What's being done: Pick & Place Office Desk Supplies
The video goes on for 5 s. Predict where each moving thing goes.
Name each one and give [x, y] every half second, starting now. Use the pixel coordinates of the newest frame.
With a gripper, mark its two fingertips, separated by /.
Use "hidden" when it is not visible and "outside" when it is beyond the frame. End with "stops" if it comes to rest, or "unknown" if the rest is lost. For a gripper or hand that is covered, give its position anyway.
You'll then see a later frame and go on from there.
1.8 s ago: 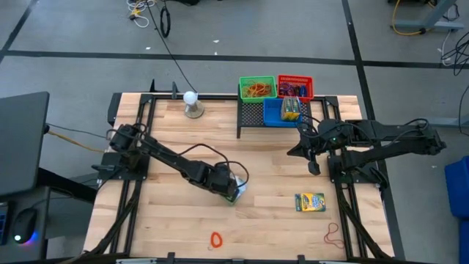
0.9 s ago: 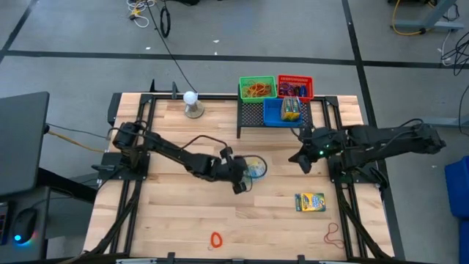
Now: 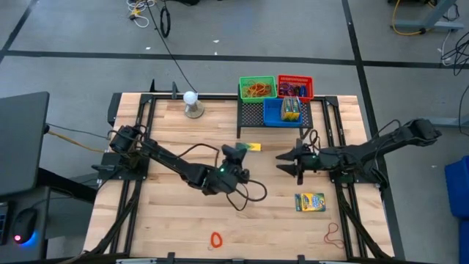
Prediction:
yellow crayon box: [248, 147] [256, 147] [256, 143] [248, 162] [245, 162] [245, 163] [243, 163] [240, 164] [247, 162] [253, 161] [256, 167]
robot's left gripper: [245, 149]/[245, 149] [253, 148]/[253, 148] [254, 145]/[254, 145] [253, 148]/[253, 148] [245, 163]/[245, 163] [246, 175]/[246, 175] [237, 174]/[237, 174] [235, 169]/[236, 170] [235, 170]/[237, 173] [237, 170]/[240, 177] [241, 162]/[244, 173]
robot's right gripper: [275, 159]/[276, 166] [274, 146]/[271, 156] [268, 143]/[264, 153] [267, 145]/[264, 155] [268, 169]/[270, 170] [261, 163]/[266, 163] [254, 163]/[260, 162] [250, 163]/[252, 163] [249, 162]/[249, 162] [258, 160]/[258, 160] [261, 163]/[261, 163]

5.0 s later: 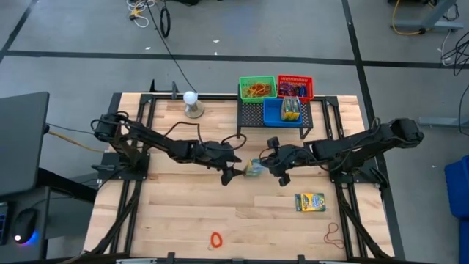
yellow crayon box: [256, 167] [254, 165] [252, 163] [251, 159] [251, 151] [252, 143] [252, 139] [253, 139] [261, 141] [280, 124] [283, 107]
robot's left gripper: [241, 162]/[244, 173] [246, 161]/[250, 172] [250, 165]/[251, 171] [244, 154]/[246, 159] [245, 140]/[246, 145] [250, 137]/[252, 141] [251, 139]/[252, 143] [253, 146]/[255, 156] [238, 145]/[241, 151] [240, 146]/[240, 146] [237, 144]/[237, 145]
robot's right gripper: [261, 163]/[261, 163] [260, 163]/[260, 163] [258, 163]/[258, 162] [262, 161]/[264, 154] [262, 154]/[267, 157] [256, 139]/[260, 146] [255, 137]/[257, 141] [256, 138]/[258, 140] [264, 147]/[265, 147] [280, 126]/[285, 126] [280, 103]/[285, 102]

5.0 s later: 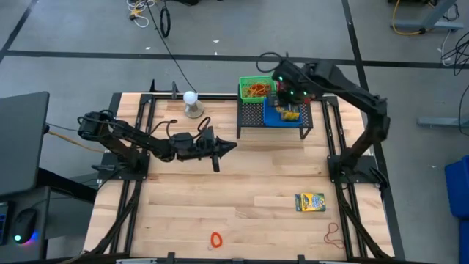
robot's right gripper: [280, 103]/[285, 102] [281, 105]/[286, 104] [278, 107]/[284, 106] [278, 106]/[285, 104] [281, 105]/[282, 105] [285, 101]/[286, 101] [285, 102]/[285, 102] [283, 101]/[287, 101] [285, 109]/[287, 108] [279, 162]/[279, 161] [318, 212]/[317, 210]

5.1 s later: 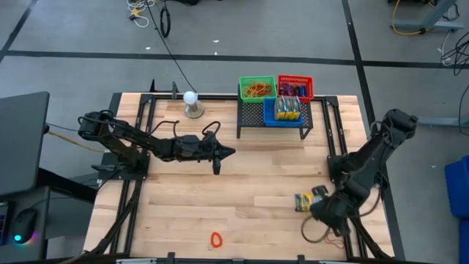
thin red rubber band: [333, 236] hidden hidden hidden hidden hidden hidden [256, 87] stops
robot's right gripper: [321, 218]/[320, 216] [333, 233]/[329, 229] [332, 238]/[328, 234] [327, 234]/[327, 233] [325, 236]/[325, 236] [300, 218]/[300, 218] [262, 161]/[262, 161] [258, 75]/[258, 75] [261, 75]/[261, 75] [260, 83]/[262, 81] [261, 79]/[269, 76]

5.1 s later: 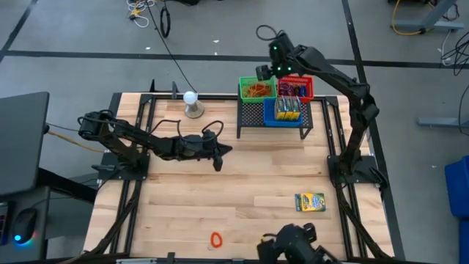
orange hair tie: [216, 240] [216, 240] [216, 240] [216, 240] [216, 240] [216, 240] [216, 240] hidden hidden [249, 169] [250, 166]
robot's left gripper: [232, 148]/[232, 148] [232, 157]/[233, 158] [226, 178]/[226, 178] [210, 204]/[211, 206] [218, 228]/[220, 233] [217, 230]/[219, 235] [216, 229]/[219, 235] [215, 229]/[215, 229] [228, 191]/[228, 191] [242, 165]/[242, 165] [245, 165]/[245, 165]
robot's right gripper: [262, 76]/[272, 74] [267, 72]/[276, 69] [270, 97]/[270, 96] [288, 120]/[288, 120] [292, 125]/[292, 124] [291, 131]/[291, 130] [291, 132]/[291, 131] [291, 132]/[291, 131] [291, 129]/[291, 128] [275, 149]/[275, 149] [257, 167]/[259, 165]

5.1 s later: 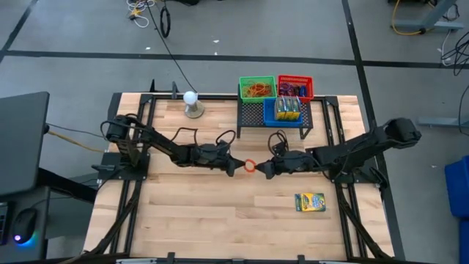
orange hair tie: [250, 166] [250, 165] [251, 162] [252, 158] [254, 155] [257, 150] [281, 122] [293, 90] stops
robot's left gripper: [245, 164]/[245, 164] [246, 162]/[246, 162] [248, 155]/[249, 156] [249, 154]/[249, 154] [249, 152]/[249, 152] [248, 150]/[250, 152] [238, 137]/[238, 137] stops
robot's right gripper: [255, 167]/[258, 166] [253, 161]/[255, 160] [254, 160]/[254, 160] [253, 159]/[256, 157] [252, 157]/[255, 155] [256, 152]/[256, 151] [277, 128]/[277, 127] [293, 77]/[294, 76] [290, 84]/[294, 84] [296, 74]/[303, 72] [302, 110]/[302, 109]

